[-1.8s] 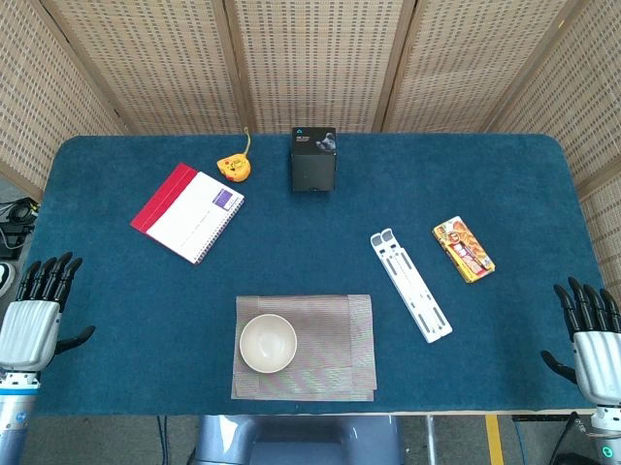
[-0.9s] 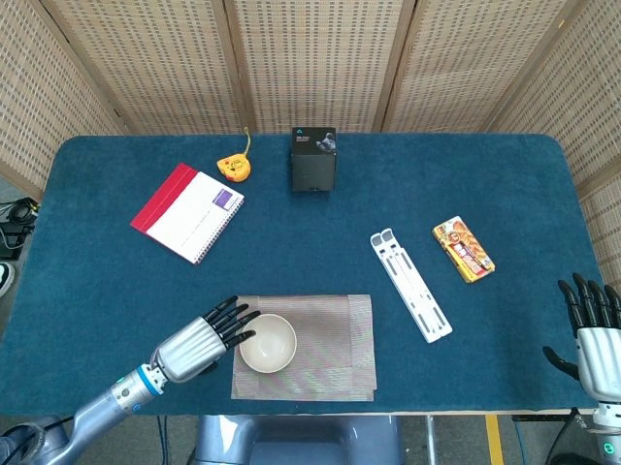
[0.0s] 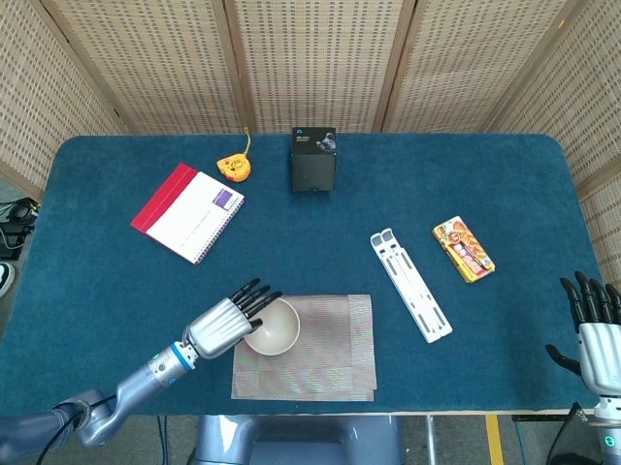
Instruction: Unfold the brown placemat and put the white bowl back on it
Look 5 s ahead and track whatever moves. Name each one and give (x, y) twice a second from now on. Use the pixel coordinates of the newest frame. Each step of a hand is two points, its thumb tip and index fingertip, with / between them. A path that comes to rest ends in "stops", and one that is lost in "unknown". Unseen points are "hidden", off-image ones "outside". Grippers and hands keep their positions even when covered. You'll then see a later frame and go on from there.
white bowl: (271, 326) (214, 237) (180, 220) stops
left robot hand: (247, 335)/(262, 323) (196, 262)/(202, 251) (175, 252)/(178, 231) (199, 283)/(215, 237) (215, 355)/(231, 337) (223, 387)/(239, 379) (228, 391)/(241, 386) (232, 391)/(244, 386) (237, 392)/(249, 385) (244, 391)/(254, 384) (250, 385)/(256, 382)

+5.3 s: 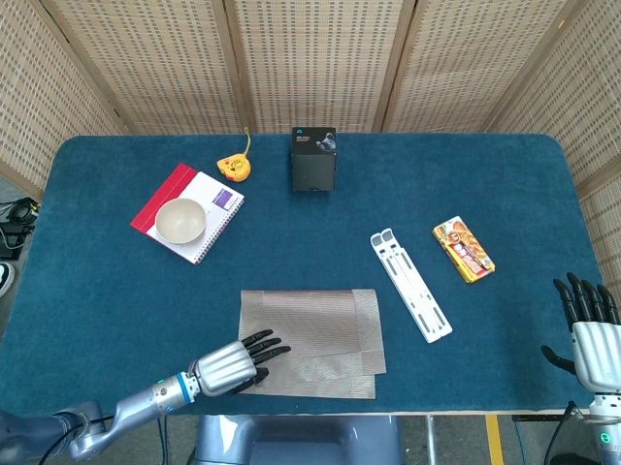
brown placemat: (310, 343) (310, 335) (306, 320) (308, 300) (305, 292) stops
left robot hand: (253, 382)/(257, 381) (265, 330)/(268, 327) (266, 254)/(269, 251) (254, 216)/(256, 209) (241, 206)/(241, 167) (201, 220)/(200, 150) (142, 257)/(136, 185) (98, 295)/(83, 222) (101, 295)/(88, 223) stops
right robot hand: (542, 347)/(555, 281) (542, 346)/(555, 281) (543, 345)/(556, 279) (545, 344)/(558, 278) (543, 345)/(554, 279) (511, 344)/(504, 281) (452, 357)/(423, 309) (390, 375)/(349, 350) (359, 380)/(320, 366) (351, 374)/(315, 360) (346, 367)/(312, 352)

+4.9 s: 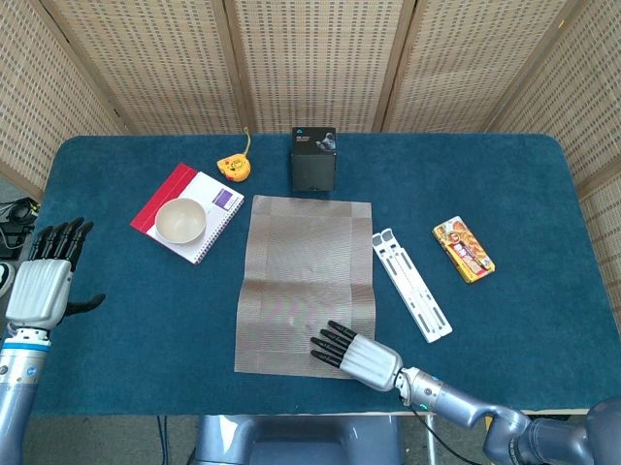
brown placemat: (306, 289) (307, 288) (313, 299) (330, 309) (358, 302) (373, 302) stops
left robot hand: (105, 295)/(92, 223) (106, 296)/(95, 224) (108, 297)/(97, 225) (112, 300)/(105, 229) (114, 300)/(108, 230) (120, 300)/(118, 230) (158, 300)/(174, 240) (237, 305)/(282, 275) (275, 304)/(316, 289) (294, 307)/(334, 293) (301, 308)/(338, 294)
right robot hand: (346, 368)/(311, 353) (343, 364)/(315, 350) (343, 364)/(334, 357) (383, 362)/(376, 357) (419, 295)/(409, 289) (435, 275)/(421, 261) (476, 283)/(454, 234) (500, 319)/(502, 257) (502, 325)/(507, 263) stops

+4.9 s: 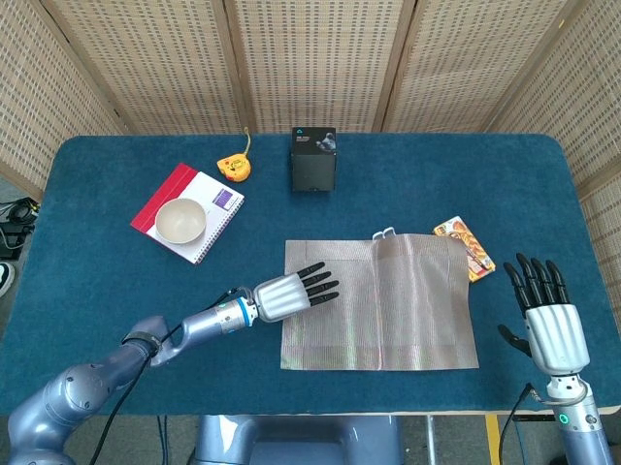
brown placemat: (376, 303) (384, 303) (383, 303) (383, 303) (383, 303) (372, 306) (345, 312) (311, 319) (295, 321) (288, 322) (282, 322)
left robot hand: (300, 308)/(338, 294) (305, 307)/(342, 294) (308, 309)/(329, 301) (310, 310)/(324, 304) (311, 309)/(323, 304) (297, 311)/(309, 306) (268, 321)/(279, 316) (234, 330)/(245, 324) (217, 331)/(228, 325) (211, 329)/(221, 323) (205, 328)/(216, 323)
right robot hand: (500, 326)/(506, 264) (499, 327)/(505, 264) (498, 327)/(504, 265) (497, 329)/(503, 266) (497, 329)/(503, 266) (496, 330)/(503, 267) (493, 333)/(500, 271) (491, 337)/(496, 274) stops

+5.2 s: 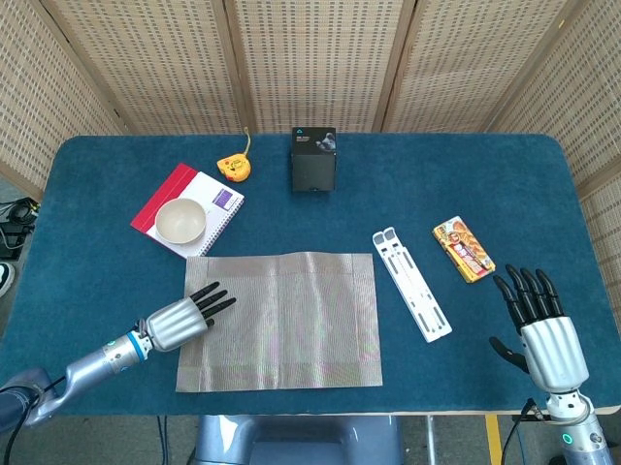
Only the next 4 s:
white bowl: (180, 221) (180, 221) (180, 221) (181, 219) (193, 217) (262, 280) (278, 323) (274, 326) (274, 326)
left robot hand: (203, 328)/(213, 323) (176, 305)/(216, 265) (154, 258)/(172, 218) (171, 245)/(176, 227) (185, 243)/(186, 236) (240, 299)/(245, 294) (263, 330)/(276, 325) (258, 335)/(284, 320) (212, 305)/(247, 258)
right robot hand: (491, 338)/(495, 276) (490, 339)/(493, 277) (489, 338)/(491, 276) (491, 336)/(493, 274) (490, 336)/(493, 273) (492, 336)/(497, 274) (497, 335)/(505, 272) (496, 335)/(504, 272) (501, 334)/(509, 271)

